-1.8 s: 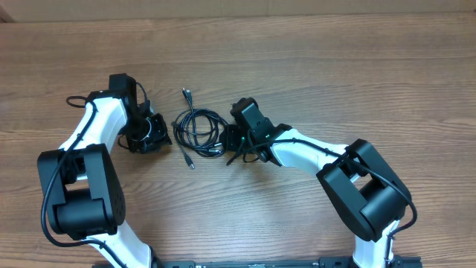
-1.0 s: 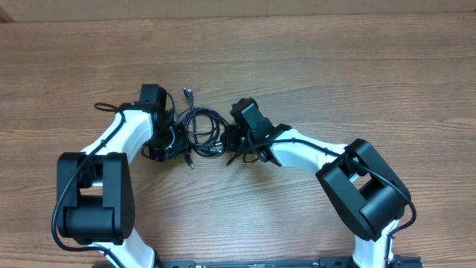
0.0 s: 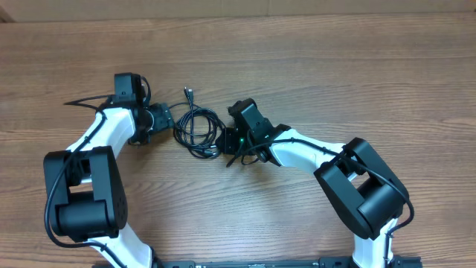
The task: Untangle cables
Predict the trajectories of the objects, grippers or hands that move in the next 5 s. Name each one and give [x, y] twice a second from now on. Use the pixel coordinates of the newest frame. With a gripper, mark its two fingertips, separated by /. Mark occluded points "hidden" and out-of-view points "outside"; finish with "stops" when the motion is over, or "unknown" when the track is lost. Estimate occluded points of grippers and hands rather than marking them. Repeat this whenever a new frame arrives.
black cable bundle: [198, 130] [211, 129] [221, 129] [224, 130] [225, 133] stops
robot's left gripper: [147, 130]/[170, 120] [161, 143]/[183, 132] [185, 141]/[207, 135] [201, 140]/[210, 137] [206, 143]/[210, 142] [206, 148]/[214, 146] [205, 148]/[223, 145] [191, 130]/[208, 125] [203, 124]/[211, 123] [206, 130]/[211, 129] [220, 133]/[225, 132]
robot's right gripper: [219, 144]/[225, 144] [242, 141]/[242, 141] [243, 144]/[243, 144] [242, 145]/[242, 145] [227, 144]/[228, 144] [225, 146]/[225, 146] [231, 146]/[239, 148] [231, 138]/[252, 145] [229, 133]/[255, 141] [229, 133]/[255, 141] [236, 135]/[253, 140]

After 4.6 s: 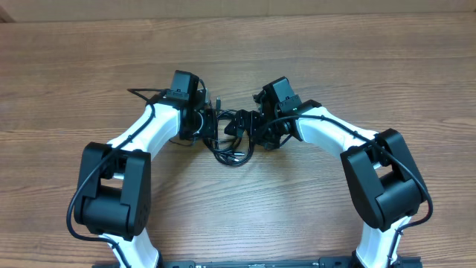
black cable bundle: [227, 136] [227, 137] [227, 138] [228, 139] [230, 141] [231, 142] [231, 143] [228, 144] [219, 145] [211, 145] [207, 144]
robot's left gripper: [211, 131]/[215, 130] [216, 133]/[222, 132] [219, 139]/[225, 139] [219, 140]/[226, 139] [231, 141]/[238, 141] [228, 143]/[237, 144] [221, 145]/[231, 145] [216, 145]/[233, 145] [209, 147]/[228, 150] [201, 138]/[220, 140] [217, 120]/[217, 120]
robot's right gripper: [229, 133]/[255, 141] [242, 139]/[250, 142] [232, 144]/[239, 146] [232, 145]/[232, 145] [237, 143]/[238, 144] [239, 146]/[242, 147] [241, 148]/[246, 149] [253, 117]/[253, 117] [242, 127]/[246, 126] [239, 131]/[244, 131] [243, 137]/[243, 137]

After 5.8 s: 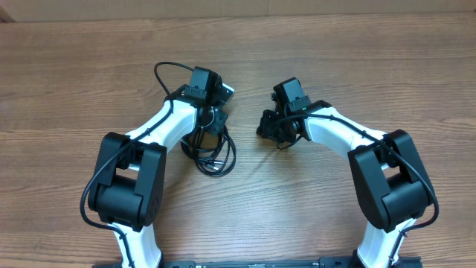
black cable bundle: [209, 145] [207, 150] [207, 151] [212, 141] [218, 131] [222, 124] [216, 134] [214, 142] [214, 141] [208, 135] [206, 136]
robot's left gripper: [212, 119]/[216, 121] [204, 125]/[211, 129] [205, 124]/[212, 127] [210, 126]/[211, 127] [218, 97]/[218, 97] [209, 99]/[209, 99] [190, 129]/[190, 129] [184, 150]/[184, 150] [198, 109]/[198, 109] [165, 113]/[167, 112] [168, 108]/[172, 100]

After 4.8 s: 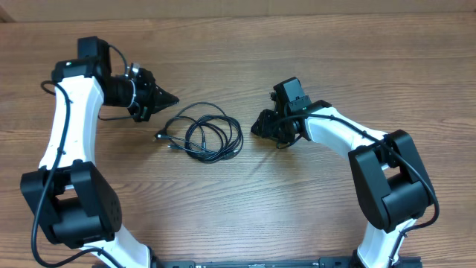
black cable bundle: [206, 136] [206, 136] [208, 136] [208, 133] [206, 132] [208, 133] [213, 135] [221, 136] stops
robot's left gripper: [177, 99]/[177, 99] [140, 124]/[160, 105] [169, 139]/[178, 136] [181, 114]/[182, 114] [179, 112]/[179, 112] [182, 93]/[183, 93] [176, 101]/[176, 101] [227, 114]/[227, 114] [248, 92]/[249, 92] [210, 97]/[237, 95] [164, 113]/[197, 102]
robot's right gripper: [254, 131]/[266, 134] [254, 131]/[266, 134] [254, 131]/[266, 134] [237, 136]/[248, 135] [216, 130]/[216, 130] [221, 136]/[221, 136] [227, 135]/[227, 135] [232, 140]/[232, 140] [260, 128]/[263, 129] [260, 129]/[269, 131] [232, 134]/[242, 134]

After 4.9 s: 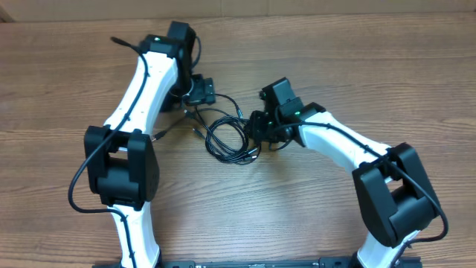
black cable bundle: [224, 134] [224, 134] [226, 135] [227, 135] [228, 135] [228, 135] [227, 136] [227, 136] [227, 136] [227, 136] [233, 137]
robot's left gripper: [174, 110]/[207, 102] [144, 121]/[176, 107] [191, 143]/[218, 136] [197, 152]/[222, 147] [203, 148]/[227, 144] [198, 149]/[223, 144] [191, 158]/[213, 153] [191, 155]/[211, 150] [190, 154]/[211, 148] [190, 154]/[211, 148] [184, 154]/[207, 148]
robot's right gripper: [244, 131]/[254, 133] [228, 139]/[236, 138] [275, 128]/[283, 131] [272, 137]/[282, 140] [268, 132]/[283, 135] [267, 127]/[281, 129] [265, 126]/[280, 128] [264, 131]/[282, 131] [260, 130]/[280, 129] [258, 129]/[277, 127] [289, 124]/[311, 124]

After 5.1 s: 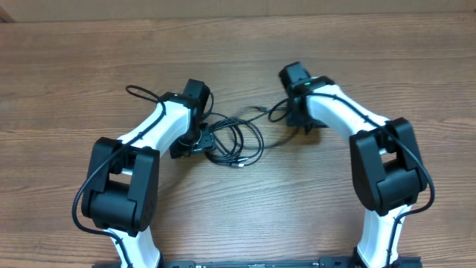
black cable bundle: [235, 137] [251, 139] [251, 140] [245, 150] [245, 152] [245, 147] [253, 118] [254, 113] [257, 112] stops
robot's left gripper: [181, 155]/[205, 149] [170, 155]/[193, 147] [172, 152]/[198, 145] [180, 146]/[195, 144] [180, 146]/[200, 143] [176, 147]/[198, 143] [170, 148]/[193, 144] [167, 149]/[195, 144] [167, 149]/[195, 144] [168, 149]/[196, 144] [202, 141]/[227, 141]
robot's right gripper: [302, 121]/[324, 121] [346, 116]/[370, 124] [324, 114]/[354, 124] [277, 123]/[305, 131] [248, 145]/[279, 141] [276, 136]/[309, 132] [336, 111]/[368, 119] [335, 109]/[367, 119] [356, 109]/[386, 123] [342, 119]/[370, 136] [295, 129]/[326, 138]

